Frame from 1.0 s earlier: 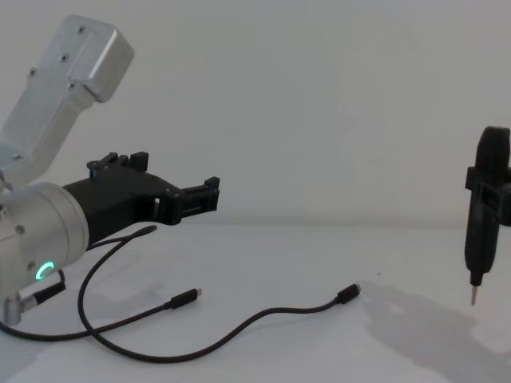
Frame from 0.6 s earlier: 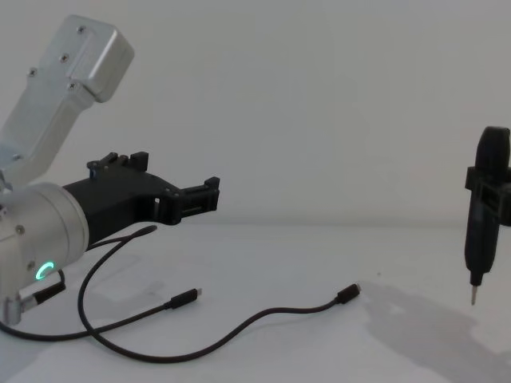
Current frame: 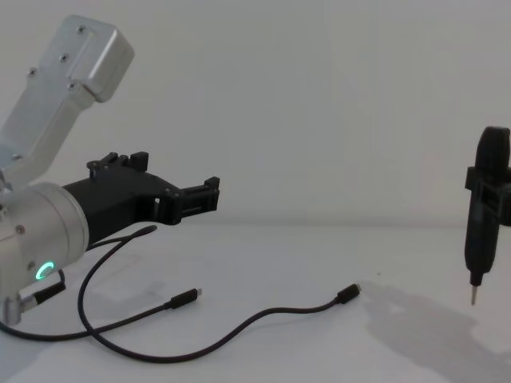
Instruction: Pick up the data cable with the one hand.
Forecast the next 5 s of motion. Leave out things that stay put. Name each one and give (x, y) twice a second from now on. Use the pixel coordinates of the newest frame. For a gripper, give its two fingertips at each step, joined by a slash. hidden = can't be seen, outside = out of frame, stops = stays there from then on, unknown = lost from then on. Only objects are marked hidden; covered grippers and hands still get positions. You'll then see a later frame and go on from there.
black voltage tester pen: (485, 207) (485, 207) (457, 179) (437, 164) (417, 149) (397, 134) (395, 141) (392, 149) (391, 157) (389, 167) (388, 174)
left gripper: (213, 187)/(141, 160) (213, 187)/(141, 160) (229, 178)/(159, 149) (243, 207)/(181, 174) (256, 236)/(203, 198) (270, 265)/(225, 223) (280, 284)/(236, 240) (291, 303)/(246, 257) (294, 319)/(250, 272) (295, 330)/(250, 283) (299, 328)/(257, 285)
right gripper: (482, 184)/(471, 177) (482, 184)/(471, 177) (452, 156)/(444, 151) (432, 142)/(425, 136) (411, 128)/(406, 122) (391, 114)/(386, 107) (389, 121)/(384, 114) (387, 129)/(382, 122) (385, 137)/(380, 130) (384, 147)/(379, 140) (384, 154)/(379, 147)

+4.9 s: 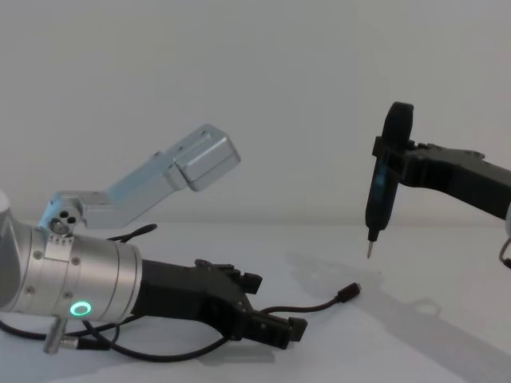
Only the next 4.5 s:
black voltage tester pen: (388, 173) (390, 177) (390, 182) (388, 186) (380, 189) (373, 196) (368, 203) stops
left gripper: (299, 330)/(255, 284) (296, 320)/(264, 289) (286, 311)/(271, 295) (279, 306)/(275, 298) stops
right gripper: (383, 153)/(378, 146) (385, 158)/(379, 151) (386, 162)/(380, 155) (383, 166)/(378, 159) (376, 169)/(371, 162) (369, 177)/(364, 170) (364, 184)/(359, 177) stops

